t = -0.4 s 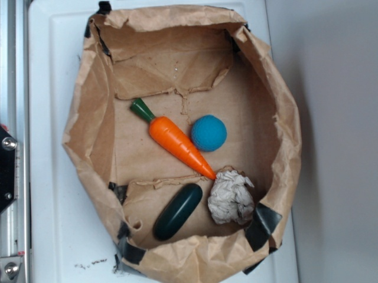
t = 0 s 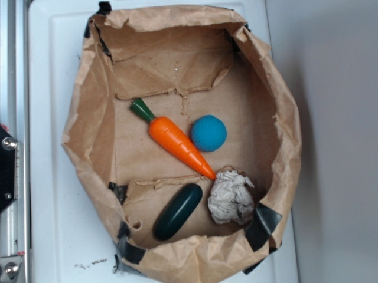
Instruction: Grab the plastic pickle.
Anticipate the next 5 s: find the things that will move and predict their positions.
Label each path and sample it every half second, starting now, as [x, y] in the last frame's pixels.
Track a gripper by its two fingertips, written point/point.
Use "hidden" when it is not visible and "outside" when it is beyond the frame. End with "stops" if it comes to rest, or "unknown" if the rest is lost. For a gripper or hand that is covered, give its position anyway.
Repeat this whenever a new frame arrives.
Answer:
dark green plastic pickle: [178, 212] [178, 212] [178, 212] [178, 212] [178, 212] [178, 212] [178, 212] hidden hidden hidden [178, 192]
black robot gripper: outside outside [155, 121]/[157, 186] [160, 121]/[164, 184] [169, 122]/[175, 181] [160, 144]/[178, 198] [152, 173]/[180, 218] [163, 194]/[188, 222] [167, 194]/[189, 215] [168, 187]/[189, 206] [169, 183]/[189, 201]

